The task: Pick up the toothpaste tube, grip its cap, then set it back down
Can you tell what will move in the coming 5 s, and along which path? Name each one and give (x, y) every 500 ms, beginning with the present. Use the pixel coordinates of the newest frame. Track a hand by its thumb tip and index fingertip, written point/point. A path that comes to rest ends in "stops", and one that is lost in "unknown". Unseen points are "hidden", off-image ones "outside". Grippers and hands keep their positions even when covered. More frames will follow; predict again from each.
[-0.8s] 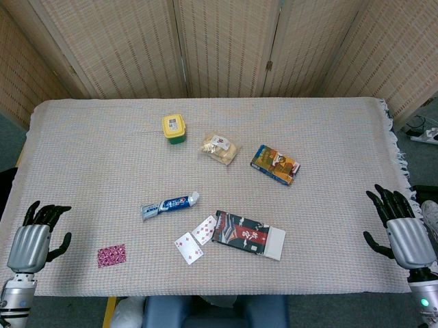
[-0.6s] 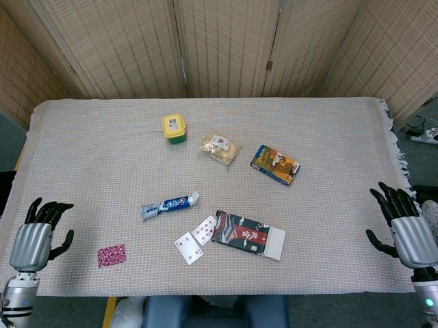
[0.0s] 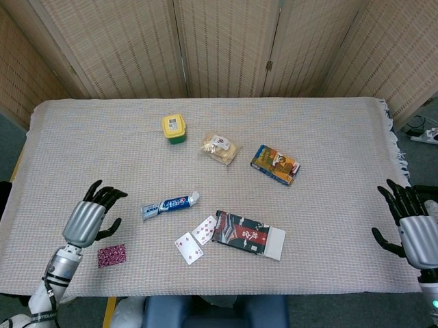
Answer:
blue and white toothpaste tube: (170, 205) (170, 205) (170, 205) (170, 206) (170, 202) (177, 205) (192, 216) (196, 219) (195, 218) (194, 217) (193, 215)
left robot hand: (120, 219)/(127, 195) (156, 216)/(166, 191) (159, 213)/(166, 190) (157, 212)/(164, 196) (159, 210)/(161, 197) (166, 214)/(168, 202) (179, 224)/(181, 211) (183, 227)/(185, 214) (183, 226)/(185, 213) (182, 224)/(184, 211) (180, 223)/(182, 210)
right robot hand: (373, 228)/(378, 187) (374, 230)/(380, 188) (375, 229)/(381, 188) (374, 230)/(378, 188) (367, 229)/(370, 187) (337, 229)/(332, 194) (278, 230)/(262, 206) (246, 232)/(227, 210) (242, 232)/(225, 210) (245, 231)/(228, 209) (246, 230)/(230, 208)

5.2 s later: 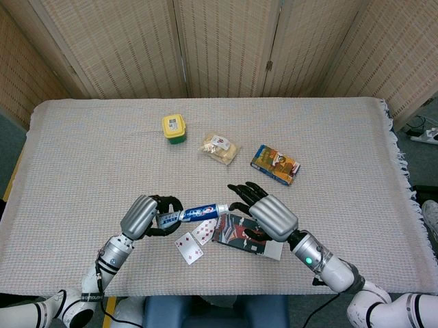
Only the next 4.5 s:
blue and white toothpaste tube: (192, 215) (193, 213) (198, 213) (198, 213) (197, 213) (196, 212) (185, 206) (163, 198) (154, 199) (152, 200)
left robot hand: (180, 222)/(181, 210) (180, 222)/(181, 209) (183, 222)/(185, 209) (185, 222)/(186, 208) (184, 221)/(185, 208) (182, 220)/(183, 207) (174, 214)/(174, 202) (153, 206)/(152, 195) (138, 203)/(138, 187) (123, 198)/(126, 174)
right robot hand: (245, 230)/(229, 208) (244, 233)/(229, 186) (223, 237)/(211, 182) (211, 238)/(199, 181) (209, 240)/(197, 181) (216, 239)/(204, 179) (240, 225)/(234, 163) (264, 226)/(260, 167) (292, 228)/(291, 174) (314, 228)/(313, 178)

